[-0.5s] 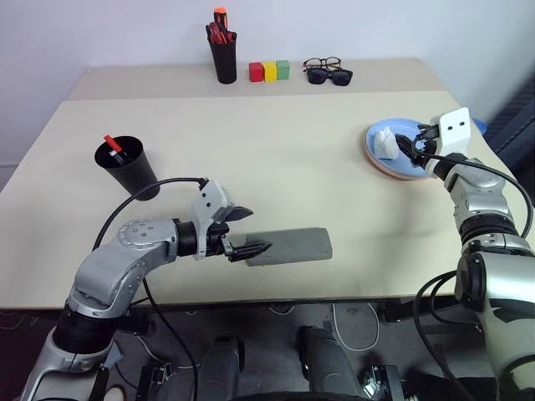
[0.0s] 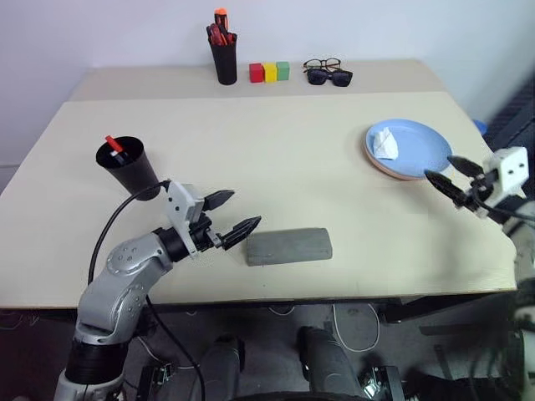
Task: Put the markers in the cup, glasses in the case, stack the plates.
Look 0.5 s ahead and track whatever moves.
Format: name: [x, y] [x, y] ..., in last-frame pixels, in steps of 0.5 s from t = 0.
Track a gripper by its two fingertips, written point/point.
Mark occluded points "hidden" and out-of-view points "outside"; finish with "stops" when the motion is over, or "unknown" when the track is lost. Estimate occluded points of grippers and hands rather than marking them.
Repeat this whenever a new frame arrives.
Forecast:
left gripper: [234, 192]/[261, 217] [205, 211]/[232, 236]
right gripper: [424, 171]/[447, 157] [456, 231]/[479, 216]

